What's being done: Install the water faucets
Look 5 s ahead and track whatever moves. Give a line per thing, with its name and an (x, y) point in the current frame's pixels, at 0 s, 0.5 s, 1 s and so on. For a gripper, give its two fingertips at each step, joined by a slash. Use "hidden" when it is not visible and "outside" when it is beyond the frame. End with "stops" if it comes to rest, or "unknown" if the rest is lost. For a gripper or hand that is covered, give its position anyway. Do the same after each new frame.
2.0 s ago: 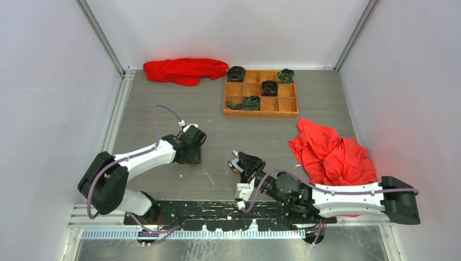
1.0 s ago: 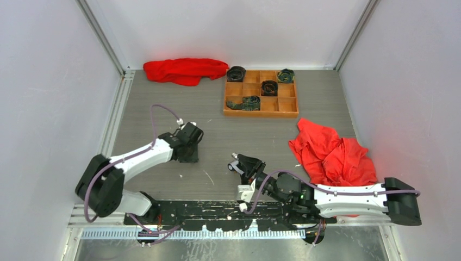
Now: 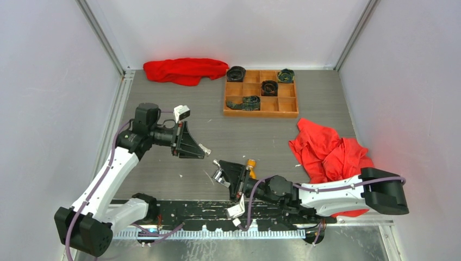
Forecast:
chrome lever faucet: (219, 174) (216, 172) (214, 172) (214, 172) (214, 171) (213, 171) (214, 169) (217, 165) (219, 161) (221, 159) (222, 157)
robot's right gripper: (218, 165)/(218, 163) (215, 162)/(215, 160) (212, 161)/(213, 160) (212, 160)/(213, 159) (212, 160)/(212, 158) (211, 160)/(212, 158) (211, 159)/(213, 155) (211, 158)/(214, 153) (213, 158)/(215, 151) stops

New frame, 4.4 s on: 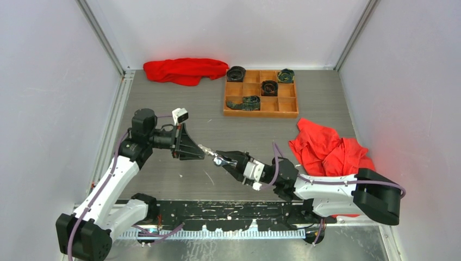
chrome lever faucet: (221, 159) (222, 157) (224, 155) (221, 157) (216, 159) (213, 158) (212, 159) (213, 160) (219, 162) stops
robot's left gripper: (204, 157)/(204, 154) (205, 155)/(205, 152) (206, 151)/(205, 149) (205, 154)/(205, 152) (205, 150)/(204, 148) (205, 147)/(205, 145) (205, 147)/(204, 144) (204, 148)/(204, 146) (206, 154)/(207, 152) (206, 153)/(206, 151) (204, 151)/(205, 144)

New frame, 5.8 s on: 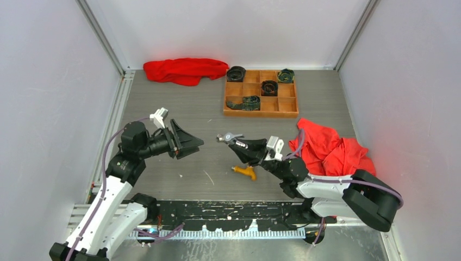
chrome lever faucet: (233, 139) (228, 115) (222, 119) (219, 120) (218, 120) (218, 120) (218, 120) (222, 122) (223, 128) (224, 135) (226, 138)
metal tee pipe fitting: (221, 138) (215, 125) (211, 131) (209, 132) (209, 131) (209, 131) (210, 132) (212, 135) stops
robot's left gripper: (199, 147)/(203, 141) (187, 145)/(196, 148) (192, 135)/(201, 139) (206, 137)/(214, 141) (209, 133)/(216, 134) (209, 129)/(213, 129) (211, 128)/(213, 128) (212, 129)/(213, 128) (213, 133)/(214, 131) (209, 132)/(210, 130) (207, 133)/(208, 131)
robot's right gripper: (229, 144)/(232, 139) (226, 116)/(228, 115) (220, 130)/(220, 132) (218, 127)/(217, 130) (218, 126)/(217, 129) (218, 127)/(217, 130) (218, 127)/(217, 130) (221, 128)/(221, 129) (226, 140)/(226, 140) (226, 130)/(224, 132) (226, 129)/(223, 131)

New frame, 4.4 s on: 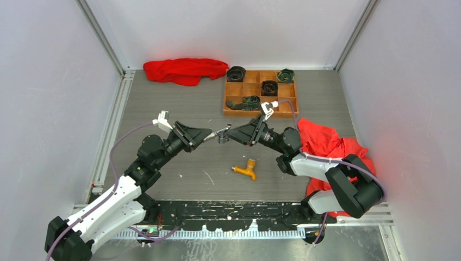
chrome lever faucet: (224, 134) (226, 138) (228, 142) (230, 145) (229, 143) (228, 142) (225, 143) (224, 140) (224, 132) stops
robot's right gripper: (227, 131)/(225, 133) (225, 129)/(222, 132) (238, 139)/(240, 125) (230, 145)/(234, 131) (225, 147)/(226, 138) (222, 144)/(222, 141) (219, 141)/(218, 144) (221, 135)/(218, 145) (224, 130)/(220, 140) (224, 130)/(221, 139) (222, 134)/(224, 135)

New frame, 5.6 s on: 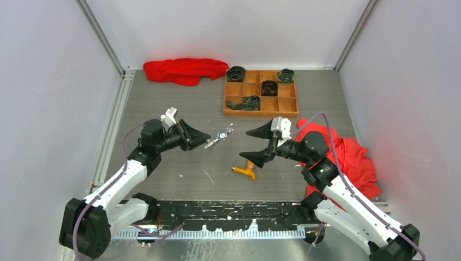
chrome lever faucet: (225, 133) (227, 138) (226, 144) (226, 147) (229, 146) (234, 140) stops
robot's left gripper: (208, 138)/(209, 136) (211, 140)/(211, 138) (211, 144)/(211, 142) (211, 145)/(211, 144) (209, 143)/(212, 136) (201, 140)/(205, 132) (206, 143)/(206, 131) (214, 143)/(213, 134) (217, 139)/(216, 134) stops
robot's right gripper: (240, 152)/(246, 132) (237, 151)/(242, 131) (231, 150)/(233, 130) (227, 148)/(227, 142) (231, 151)/(231, 146) (234, 147)/(235, 142) (232, 143)/(233, 138) stops

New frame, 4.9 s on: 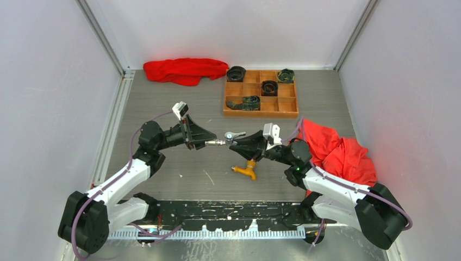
chrome lever faucet: (233, 138) (231, 135) (228, 130) (227, 135) (225, 141) (226, 142) (226, 142) (223, 143) (219, 151) (214, 156) (210, 156)
metal tee pipe fitting: (212, 142) (211, 139) (208, 135) (209, 140) (207, 143) (207, 145) (207, 145) (206, 144) (206, 145) (204, 142) (203, 138)
robot's left gripper: (217, 139)/(216, 135) (216, 136)/(215, 133) (212, 130)/(212, 128) (211, 134)/(212, 131) (210, 139)/(211, 136) (209, 141)/(210, 138) (209, 141)/(210, 138) (209, 141)/(211, 138) (209, 141)/(211, 138) (211, 139)/(212, 136) (207, 130)/(208, 127)
robot's right gripper: (230, 145)/(231, 141) (228, 143)/(229, 139) (224, 142)/(226, 140) (222, 149)/(226, 145) (225, 154)/(231, 136) (221, 161)/(227, 141) (220, 152)/(223, 140) (220, 148)/(221, 145) (218, 152)/(220, 148) (214, 158)/(215, 157) (218, 151)/(224, 144)

